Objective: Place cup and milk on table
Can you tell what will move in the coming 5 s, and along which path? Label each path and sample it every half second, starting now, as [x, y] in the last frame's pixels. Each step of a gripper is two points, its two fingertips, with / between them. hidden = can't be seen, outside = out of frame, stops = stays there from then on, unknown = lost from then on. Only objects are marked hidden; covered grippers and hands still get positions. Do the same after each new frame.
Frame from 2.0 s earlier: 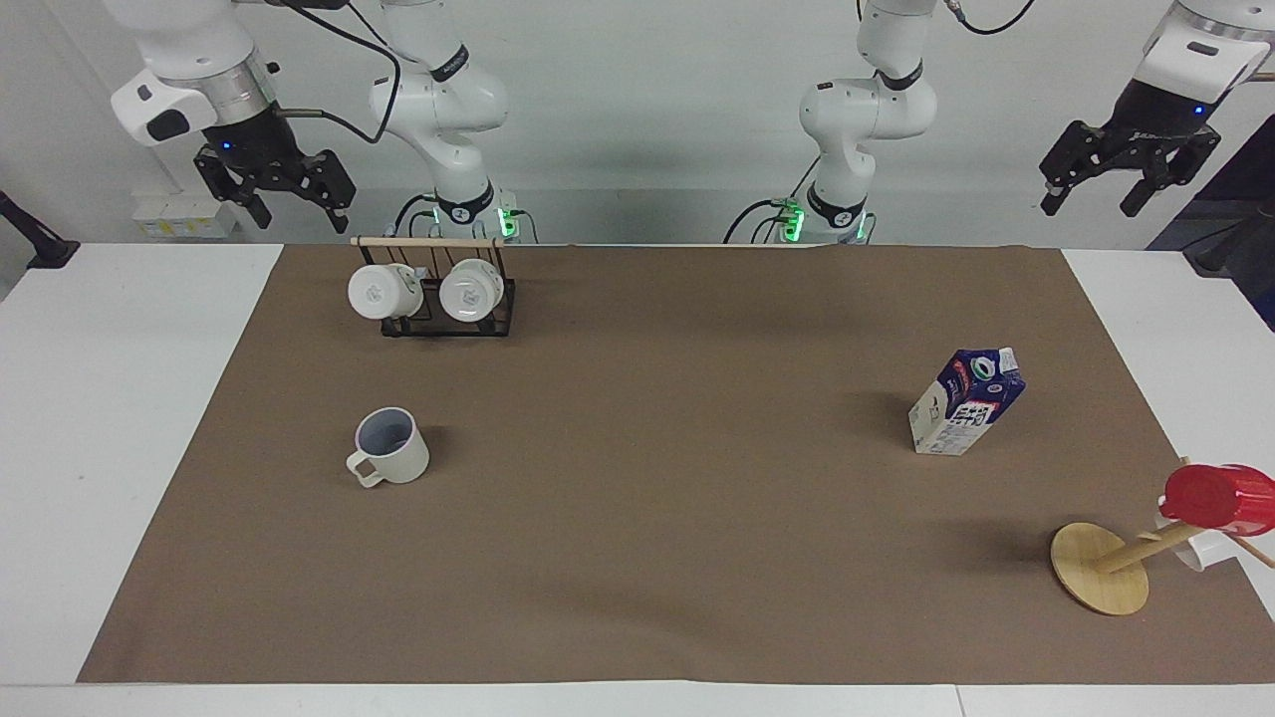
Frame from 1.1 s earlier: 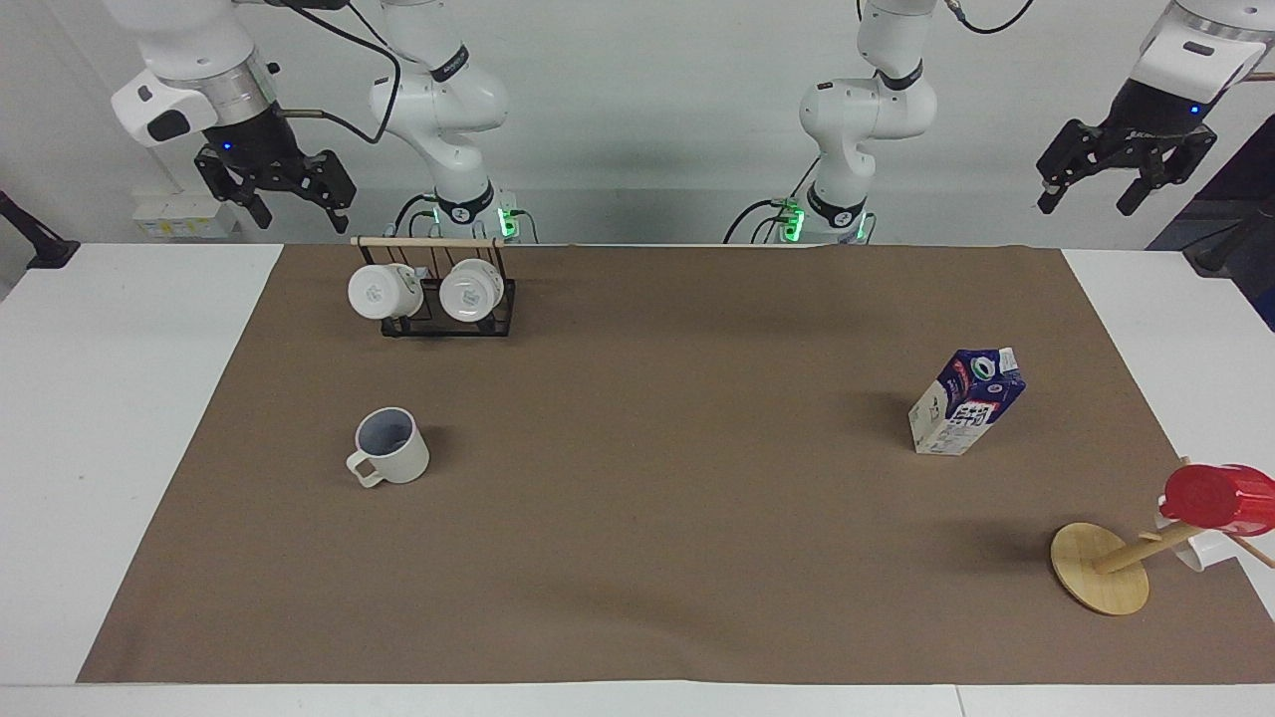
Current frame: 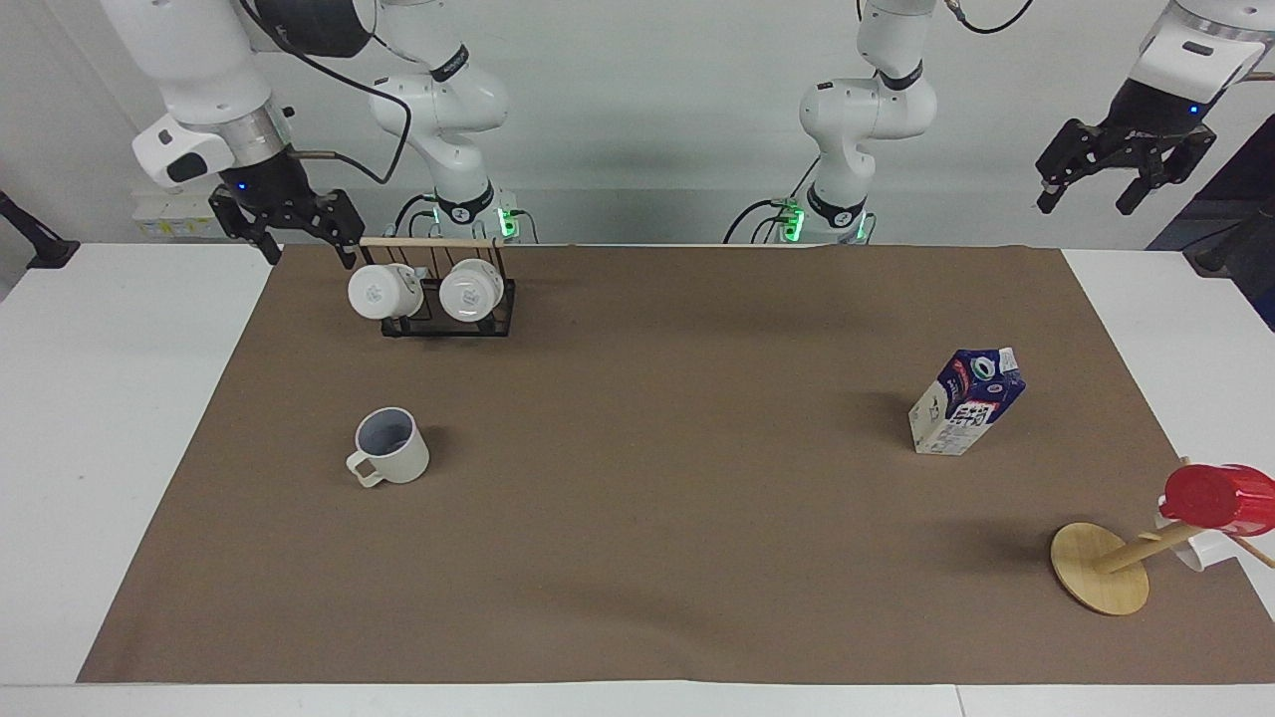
white mug with blue interior: [391, 446] [391, 446] [391, 446] [391, 446] [391, 444] [404, 436] [429, 424] [502, 402] [590, 395] [622, 400] [626, 400]
robot's right gripper: [279, 261]/[349, 265] [341, 355]/[406, 358] [373, 405]/[433, 406] [381, 431]/[440, 429] [410, 435]/[429, 434] [418, 435]/[421, 435] [477, 405]/[480, 405] [574, 380]/[577, 380] [628, 385]/[630, 384] [650, 391]/[652, 390] [651, 392]/[654, 392]

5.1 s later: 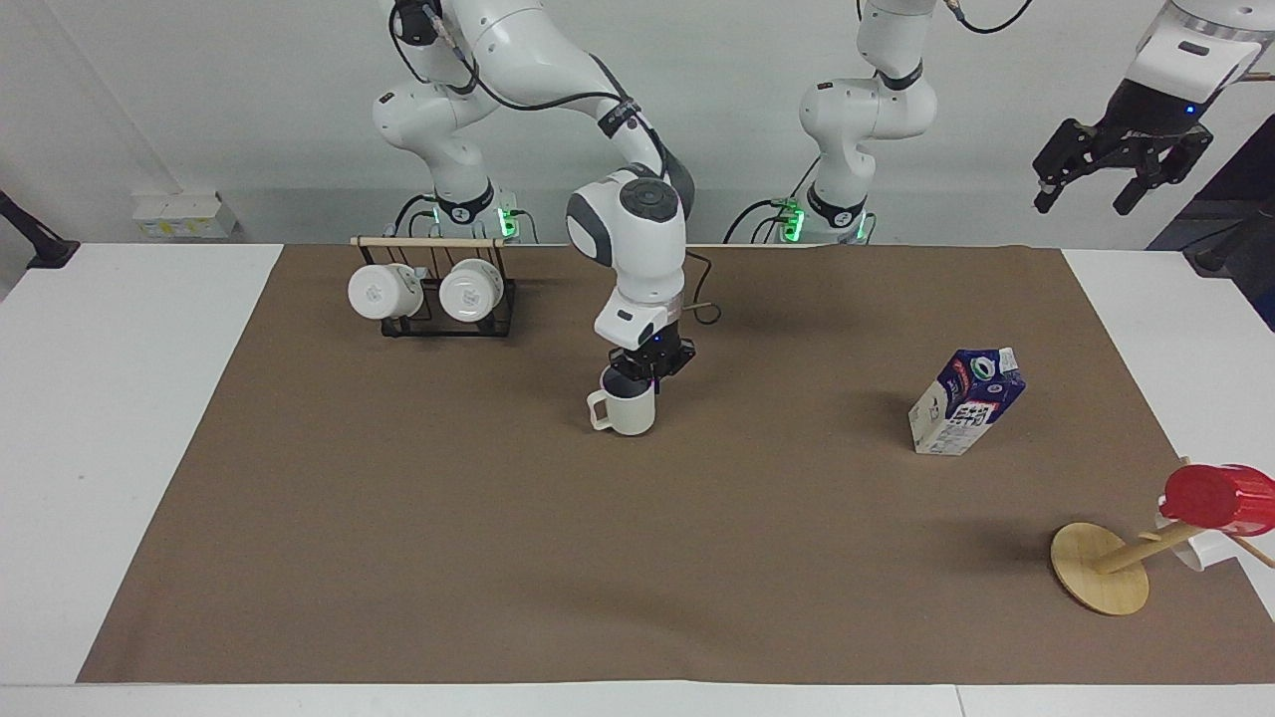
robot's left gripper: [1042, 202]/[1117, 203] [1043, 202]/[1118, 203] [1043, 202]/[1118, 203] [1039, 200]/[1114, 201] [1042, 200]/[1116, 200] [1051, 229]/[1127, 229] [1024, 294]/[1095, 293] [1011, 333]/[1082, 336] [984, 360]/[1051, 366] [972, 370]/[1037, 375] [963, 375]/[1026, 381]
robot's right gripper: [652, 392]/[654, 392] [647, 393]/[660, 389] [628, 381]/[681, 369] [561, 347]/[624, 339] [454, 318]/[521, 319] [370, 288]/[436, 295] [298, 260]/[366, 269] [280, 225]/[352, 230] [264, 204]/[336, 209] stops

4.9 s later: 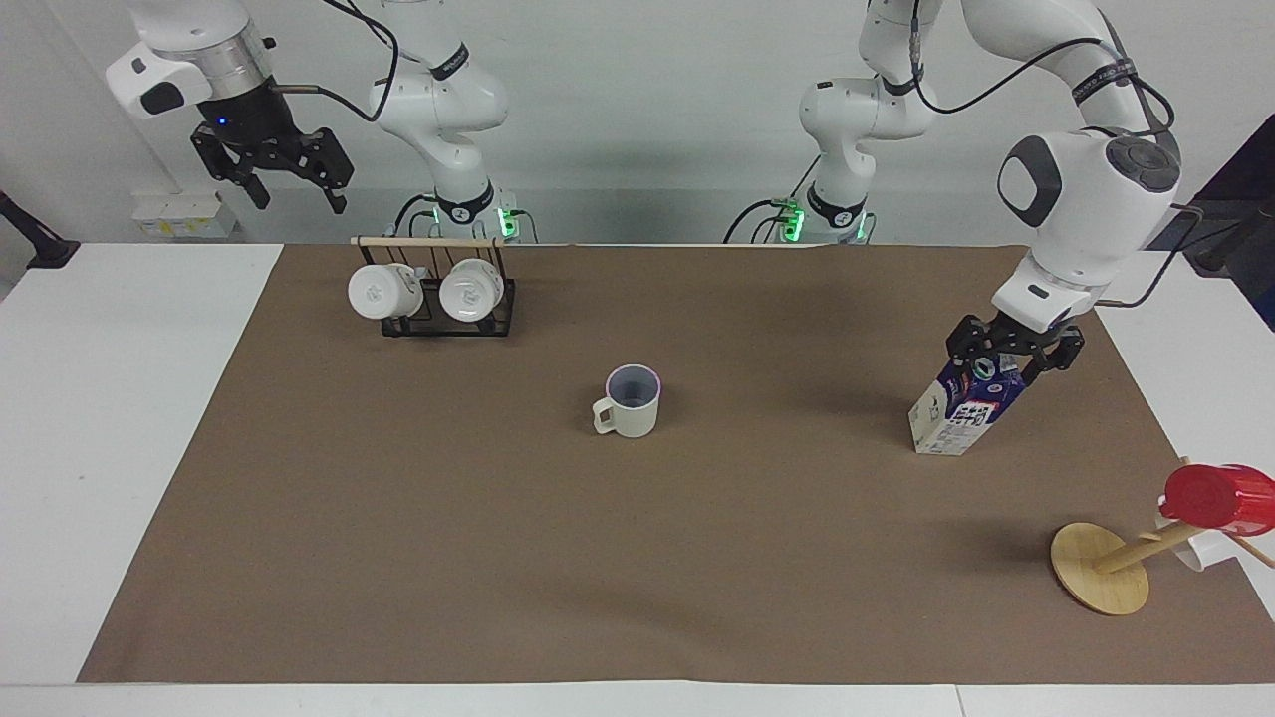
blue and white milk carton: [966, 400] [966, 400] [972, 406] [947, 412] [892, 411] [826, 408] [750, 406] [705, 396] stops
robot's left gripper: [964, 374]/[1029, 380] [974, 381]/[1008, 384] [982, 383]/[1013, 385] [953, 383]/[986, 386] [845, 377]/[875, 377] [735, 385]/[764, 383] [704, 382]/[733, 381] [687, 376]/[740, 374] [747, 361]/[810, 356] [866, 311]/[933, 308] [1015, 268]/[1087, 267]

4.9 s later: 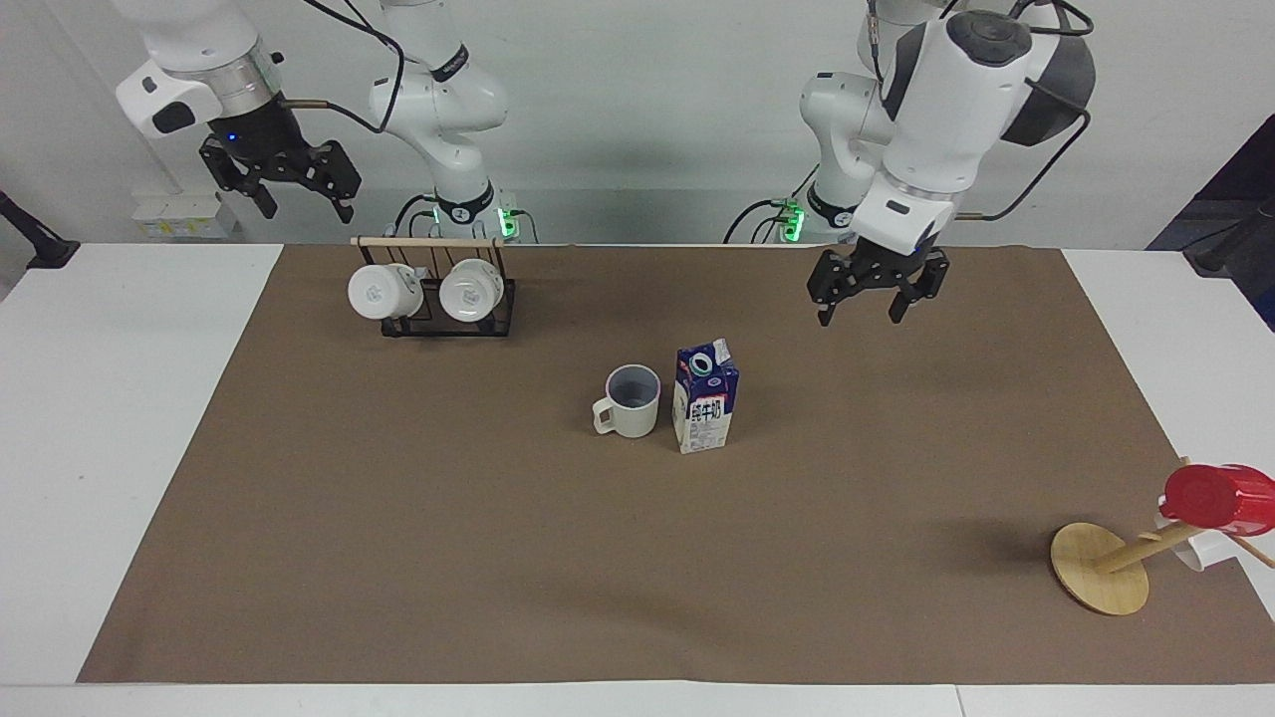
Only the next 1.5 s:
robot's left gripper: [985, 274]/[1055, 273] [1034, 269]/[1106, 268] [1027, 260]/[1101, 260] [1020, 259]/[1094, 259]

